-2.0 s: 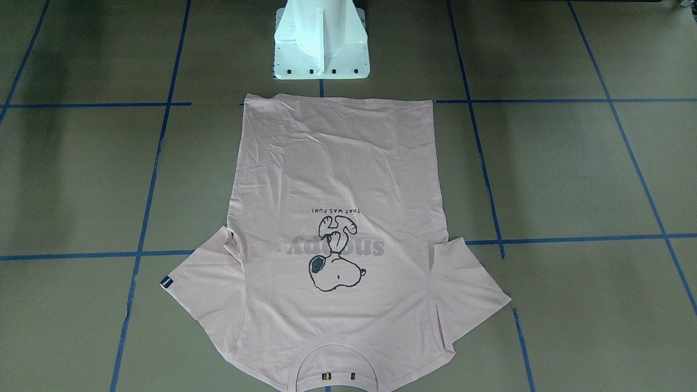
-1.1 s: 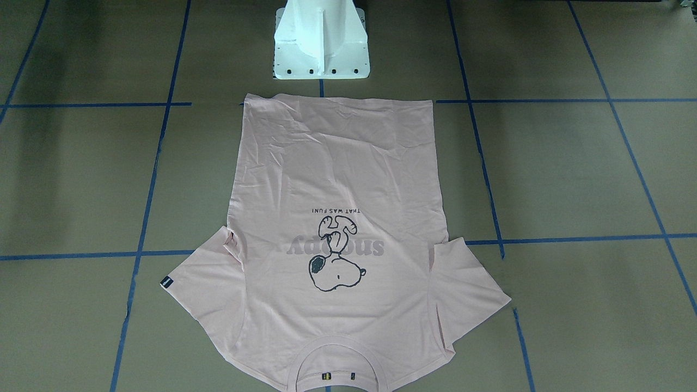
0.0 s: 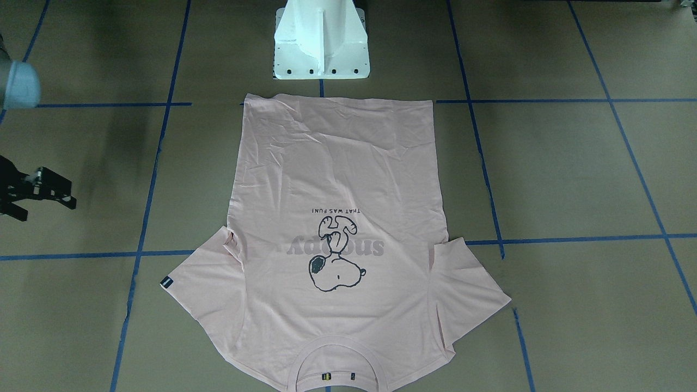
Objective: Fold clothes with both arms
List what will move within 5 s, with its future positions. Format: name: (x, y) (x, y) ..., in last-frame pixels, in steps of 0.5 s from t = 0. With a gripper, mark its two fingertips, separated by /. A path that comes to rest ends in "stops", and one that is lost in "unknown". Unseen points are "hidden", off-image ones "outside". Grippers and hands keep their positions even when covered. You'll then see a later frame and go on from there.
robot's right gripper: (71, 206)/(25, 217) (140, 246)/(98, 251) (172, 274)/(142, 273) (177, 277)/(149, 274) (178, 285)/(152, 282) (177, 288)/(155, 285) (176, 286)/(162, 285) (188, 287)/(187, 287) (241, 279)/(240, 279) (269, 290)/(268, 290) (275, 299)/(253, 294)

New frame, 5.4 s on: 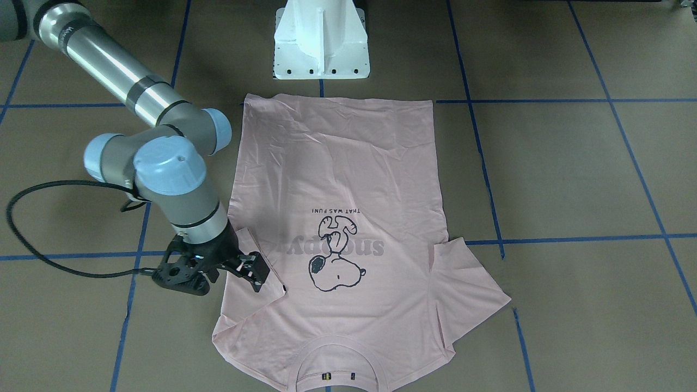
robot's left gripper: outside outside/(655, 154) (584, 230)/(546, 222) (549, 272)/(513, 264) (527, 291)/(499, 285) (524, 302)/(500, 297) (516, 305)/(495, 301) (489, 302)/(489, 302) (435, 289)/(435, 289) (405, 298)/(404, 298) (404, 290)/(394, 290)
robot's right gripper: (257, 290)/(217, 281) (157, 273)/(115, 270) (17, 233)/outside outside outside outside outside outside outside outside outside

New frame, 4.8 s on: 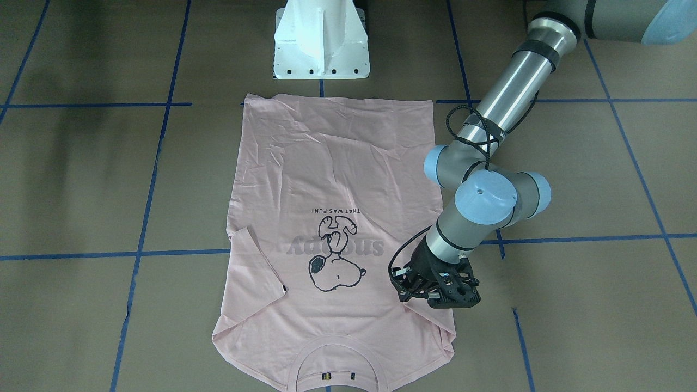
robot's left gripper: (401, 300)/(401, 300) (418, 253)/(393, 250) (435, 215)/(409, 209) stops
robot's right gripper: outside (65, 202)/(35, 199) (213, 155)/(185, 147) (268, 114)/(245, 104) (270, 107)/(251, 97) (266, 106)/(248, 97) (263, 107)/(247, 99) (260, 108)/(245, 100) (253, 105)/(253, 104) stops

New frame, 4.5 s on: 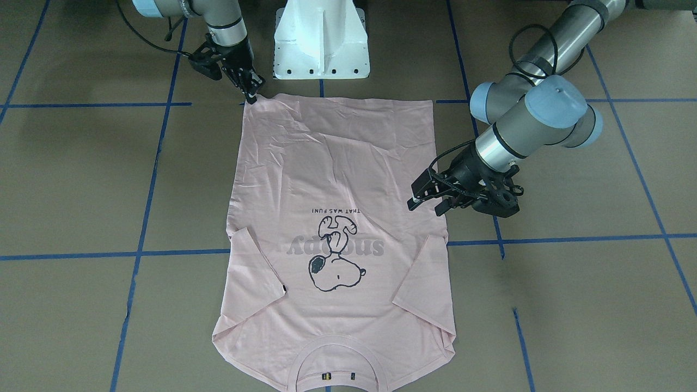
robot's left gripper: (435, 215)/(409, 209) (435, 214)/(409, 209) (444, 175)/(422, 171) (453, 128)/(433, 128) (431, 113)/(412, 117) (431, 104)/(412, 110) (434, 103)/(415, 110) (434, 105)/(418, 111) (426, 107)/(424, 108) (418, 99)/(418, 99) (403, 70)/(402, 70)
robot's right gripper: (253, 103)/(253, 103) (251, 99)/(251, 99) (248, 100)/(248, 100) (249, 100)/(249, 100) (250, 99)/(250, 99) (250, 99)/(250, 99) (251, 99)/(251, 99) (251, 99)/(251, 99) (251, 99)/(251, 99) (250, 98)/(250, 98) (237, 89)/(237, 89)

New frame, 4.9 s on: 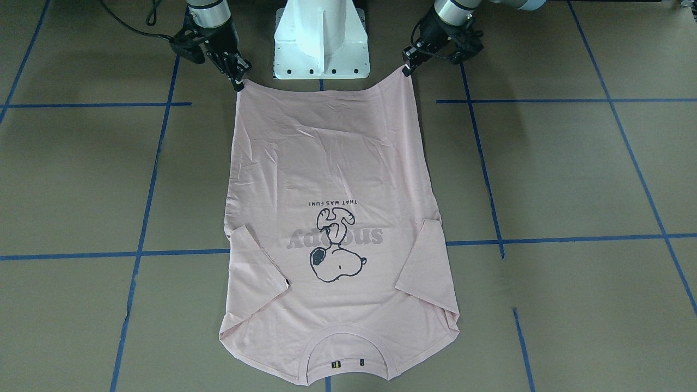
pink Snoopy T-shirt: (334, 238) (334, 243) (334, 247) (335, 254) (338, 266) (342, 274) (345, 281) stops
robot's left gripper: (405, 76)/(404, 76) (397, 57)/(396, 57) (401, 80)/(401, 81) (429, 157)/(429, 157) (452, 237)/(452, 237) (466, 282)/(466, 282) (478, 301)/(478, 301) (476, 309)/(476, 309) (478, 311)/(472, 314) (477, 299)/(469, 302) (475, 291)/(468, 295)
robot's right gripper: (241, 91)/(241, 91) (227, 83)/(227, 83) (236, 111)/(236, 111) (228, 184)/(228, 184) (219, 256)/(219, 256) (228, 307)/(228, 307) (222, 332)/(222, 332) (222, 338)/(222, 338) (232, 331)/(231, 331) (248, 263)/(231, 254) (249, 214)/(229, 204)

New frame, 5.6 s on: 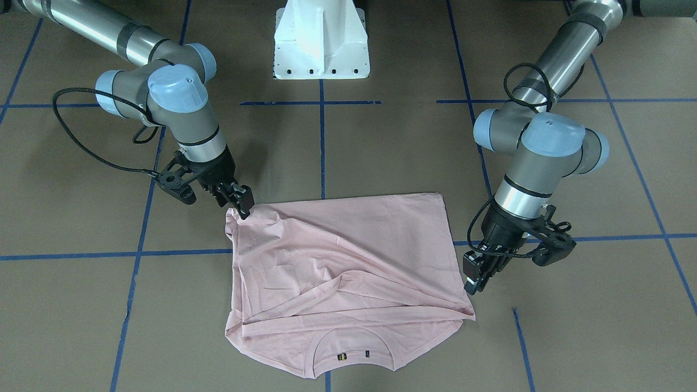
pink Snoopy T-shirt: (345, 281) (330, 262) (316, 243) (297, 216) (273, 177) stops
robot's left gripper: (476, 291)/(468, 294) (475, 291)/(467, 294) (471, 289)/(464, 292) (462, 283)/(454, 285) (441, 250)/(434, 251) (419, 197)/(409, 201) (399, 157)/(386, 164) (391, 149)/(378, 157) (390, 153)/(377, 161) (391, 156)/(378, 164) (391, 160)/(379, 168)
robot's right gripper: (246, 218)/(225, 206) (240, 221)/(229, 214) (233, 199)/(232, 199) (222, 107)/(221, 106) (226, 66)/(218, 61) (213, 84)/(187, 70) (189, 115)/(160, 102) (187, 123)/(158, 110) (185, 127)/(156, 113) (186, 127)/(157, 113) (189, 131)/(160, 117)

